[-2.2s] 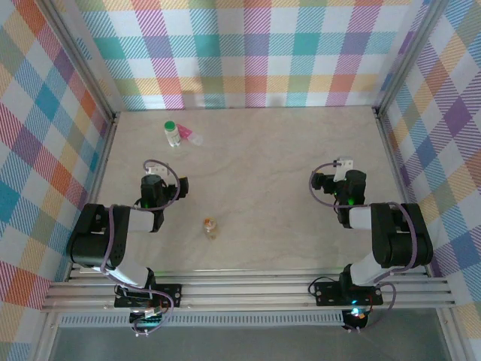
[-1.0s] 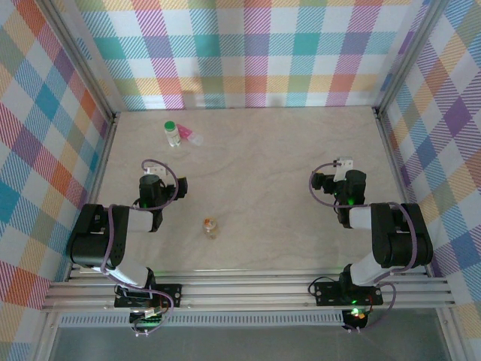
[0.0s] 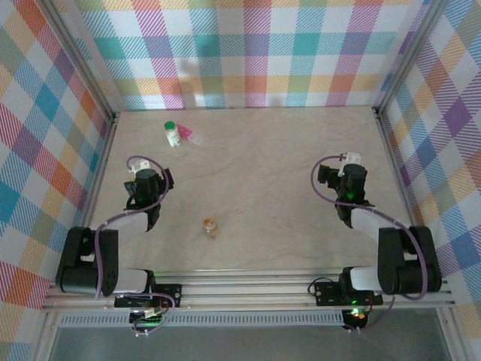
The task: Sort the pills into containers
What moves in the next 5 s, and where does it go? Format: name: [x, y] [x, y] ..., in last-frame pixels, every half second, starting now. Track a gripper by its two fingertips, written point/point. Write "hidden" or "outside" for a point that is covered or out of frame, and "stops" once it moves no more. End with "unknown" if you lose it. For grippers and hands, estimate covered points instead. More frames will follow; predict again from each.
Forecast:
robot's left gripper: [137, 180]/[162, 172] [140, 163]/[163, 146] [184, 136]/[205, 127] [187, 134]/[206, 126] [184, 137]/[203, 130] [188, 142]/[204, 136] [191, 141]/[201, 137] [195, 141]/[202, 139] [212, 141]/[221, 138] [239, 184]/[248, 183] [244, 191]/[258, 189]
robot's right gripper: [327, 165]/[353, 169] [303, 161]/[328, 162] [298, 171]/[320, 172] [296, 172]/[318, 173] [295, 174]/[316, 175] [292, 176]/[313, 177] [292, 176]/[313, 177] [292, 176]/[313, 178] [300, 173]/[323, 178] [307, 173]/[330, 180] [307, 175]/[330, 182]

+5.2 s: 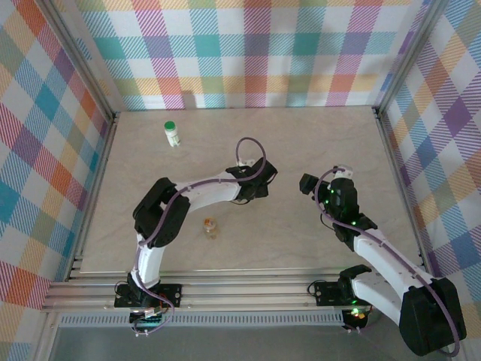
pink and clear pill organizer: hidden [249, 180] [249, 180] [249, 180] [248, 180] [247, 181] [246, 182] [258, 163] [268, 163] [268, 169] [266, 170]
robot's left gripper: [242, 190]/[260, 188] [194, 165]/[213, 157] [165, 180]/[184, 169] [164, 185]/[182, 173] [164, 185]/[182, 173] [164, 185]/[182, 174] [164, 185]/[182, 174] [186, 137]/[205, 137] [232, 148]/[239, 168] [244, 157]/[248, 178] [248, 162]/[251, 180]
robot's right gripper: [307, 176]/[330, 183] [291, 170]/[315, 175] [251, 174]/[271, 171] [242, 183]/[259, 178] [244, 186]/[257, 181] [244, 186]/[254, 181] [245, 191]/[252, 186] [259, 170]/[262, 162] [277, 173]/[277, 162] [275, 177]/[275, 166] [274, 178]/[274, 167]

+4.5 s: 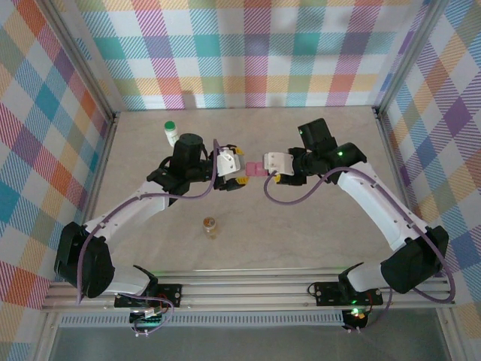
pink and clear pill organizer: [268, 169] [266, 170] [265, 172] [264, 173] [264, 175] [263, 178] [262, 180] [261, 181] [260, 180] [260, 176] [259, 172]
robot's left gripper: [244, 157]/[248, 178] [248, 162]/[251, 180] [250, 169]/[251, 178] [248, 167]/[249, 179] [249, 163]/[250, 176] [242, 166]/[246, 185] [242, 162]/[250, 192] [244, 148]/[254, 177] [234, 142]/[246, 168] [234, 142]/[246, 168] [190, 134]/[218, 150]
robot's right gripper: [275, 177]/[275, 166] [274, 178]/[274, 167] [274, 180]/[273, 170] [274, 178]/[273, 168] [274, 178]/[273, 168] [273, 183]/[272, 174] [273, 185]/[271, 175] [272, 186]/[270, 176] [270, 189]/[268, 179] [270, 189]/[268, 179] [269, 179]/[268, 171]

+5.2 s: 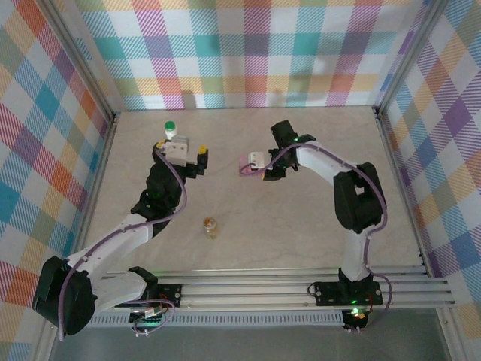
clear pill bottle: [211, 229] [211, 229] [211, 229] [211, 229] [211, 229] [211, 228] [210, 227] [212, 224] [237, 196] [261, 168] [258, 168]
gold bottle cap: [209, 223] [209, 223] [209, 223] [209, 223] [209, 223] [208, 222] [207, 220] [209, 218] [239, 189] [268, 162] [265, 161]
robot's left gripper: [169, 141]/[200, 146] [149, 147]/[179, 140] [149, 147]/[179, 139] [140, 159]/[168, 147] [100, 193]/[127, 178] [112, 192]/[143, 183] [113, 192]/[145, 184] [116, 192]/[148, 185] [153, 180]/[178, 171] [223, 156]/[245, 168] [247, 164]/[257, 190]
robot's right gripper: [263, 176]/[263, 168] [260, 179]/[260, 172] [262, 183]/[261, 169] [254, 159]/[260, 140] [224, 205]/[229, 190] [210, 234]/[208, 217] [205, 231]/[203, 214] [205, 227]/[204, 220] [246, 167]/[250, 161] [265, 158]/[272, 155] [259, 158]/[264, 154]

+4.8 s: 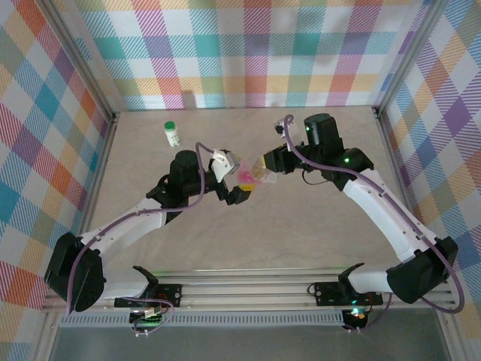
clear pill bottle: [261, 168] [253, 168] [251, 170] [251, 171] [255, 185] [253, 187] [244, 170] [239, 159] [238, 158] [242, 166] [248, 187]
gold bottle cap: [268, 162] [260, 161] [259, 163] [259, 165] [265, 180] [263, 181] [252, 162] [245, 150] hidden hidden [257, 182]
robot's left gripper: [241, 161]/[254, 186] [253, 169]/[260, 193] [257, 171]/[262, 189] [258, 172]/[263, 186] [261, 184]/[263, 200] [258, 190]/[259, 205] [246, 167]/[254, 180] [240, 157]/[250, 167] [240, 157]/[250, 168] [245, 160]/[253, 172] [254, 186]/[254, 202]
robot's right gripper: [263, 158]/[269, 154] [256, 157]/[261, 154] [255, 161]/[259, 158] [255, 162]/[259, 158] [260, 187]/[260, 178] [262, 191]/[257, 168] [257, 157]/[266, 137] [246, 136]/[260, 135] [235, 143]/[249, 142] [240, 155]/[245, 152] [251, 192]/[249, 181]

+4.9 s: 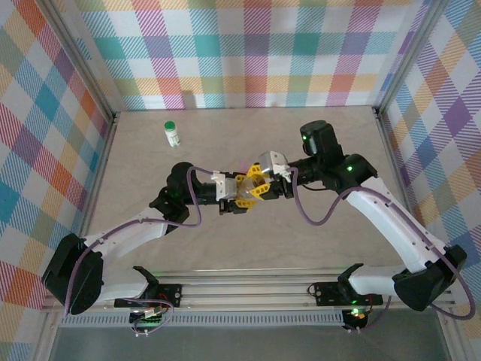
clear pill bottle: [249, 187] [247, 188] [242, 178] [238, 167] [233, 157] [236, 165] [243, 180] [247, 184] [249, 182] [249, 177] [248, 171]
gold bottle cap: [258, 181] [255, 183] hidden hidden hidden hidden [253, 172] [256, 178] [263, 169] [277, 161] [289, 180]
robot's left gripper: [255, 184]/[256, 200] [251, 187]/[252, 203] [245, 167]/[250, 182] [235, 156]/[245, 168] [235, 155]/[244, 166] [236, 157]/[246, 169] [249, 181]/[252, 197] [252, 187]/[252, 203] [252, 183]/[253, 199] [248, 177]/[253, 191] [243, 173]/[249, 185]
robot's right gripper: [252, 190]/[250, 180] [254, 199]/[248, 175] [248, 166]/[259, 138] [237, 137]/[255, 134] [232, 146]/[246, 144] [236, 152]/[241, 149] [252, 182]/[251, 173] [256, 186]/[254, 177] [257, 180]/[256, 171] [272, 156]/[277, 148] [282, 183]/[288, 180]

